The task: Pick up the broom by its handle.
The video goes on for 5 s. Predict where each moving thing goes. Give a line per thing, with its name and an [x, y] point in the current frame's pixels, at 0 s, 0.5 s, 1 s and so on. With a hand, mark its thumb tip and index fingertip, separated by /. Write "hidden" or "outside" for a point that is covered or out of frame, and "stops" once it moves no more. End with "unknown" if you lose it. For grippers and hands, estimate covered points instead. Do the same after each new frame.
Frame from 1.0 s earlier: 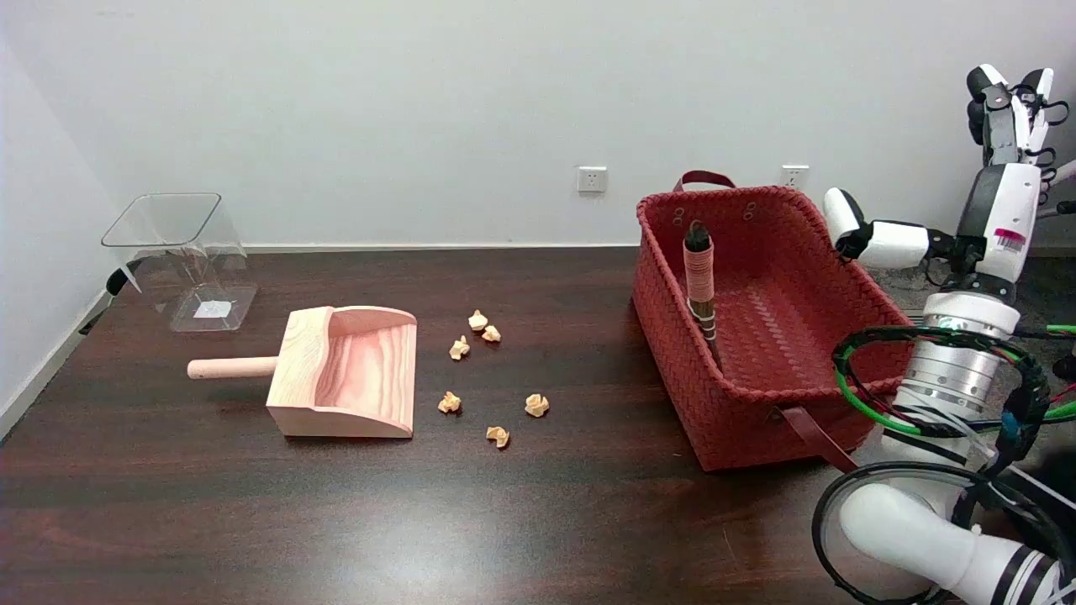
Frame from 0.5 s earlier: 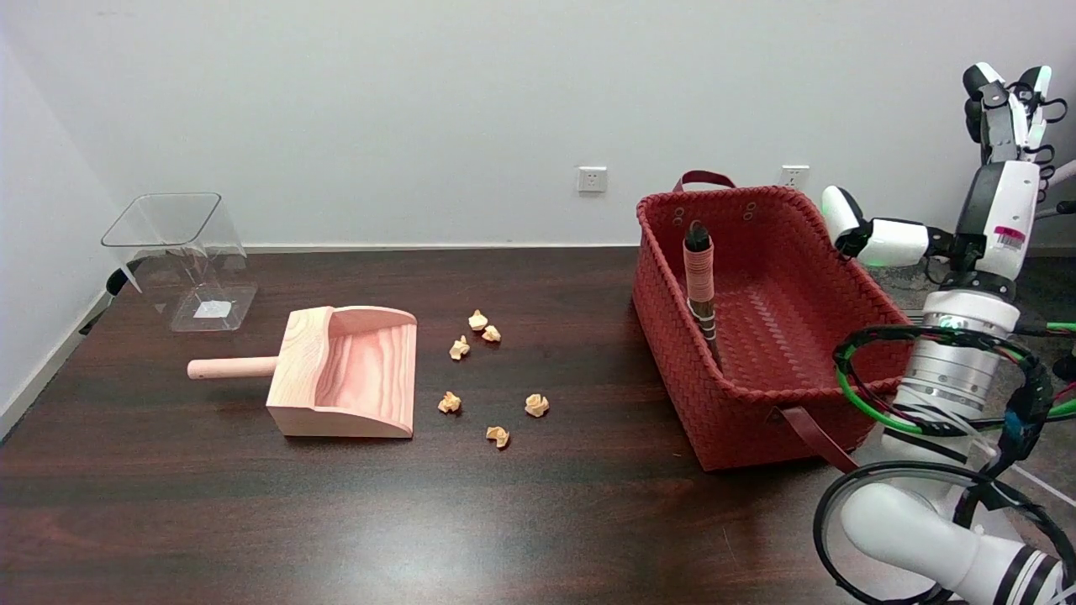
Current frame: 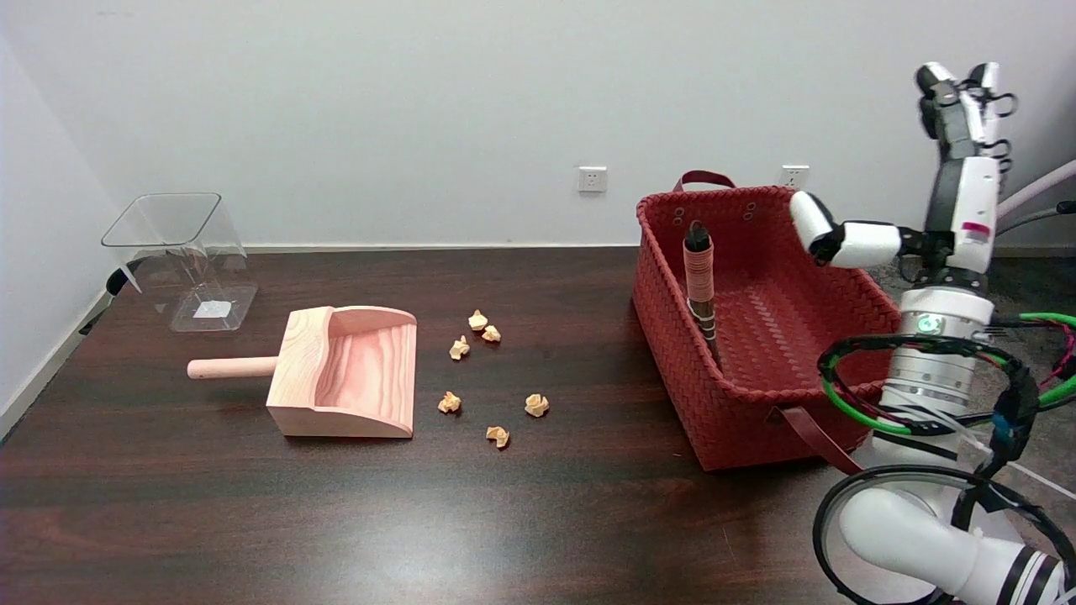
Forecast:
small hand broom with wrapped handle: [706, 313] [706, 313] [706, 313] [706, 313] [706, 313] [706, 313] [706, 313] [707, 309] [707, 306] [716, 271] [737, 188]
white five-fingered robot hand: [799, 197]/[926, 69] [735, 274]/[879, 92] [715, 339]/[836, 131] [667, 333]/[762, 141] [642, 333]/[723, 166] [635, 314]/[688, 192] [625, 302]/[656, 218] [633, 279]/[658, 222] [640, 255]/[661, 226] [649, 204]/[668, 191] [660, 112]/[681, 98]

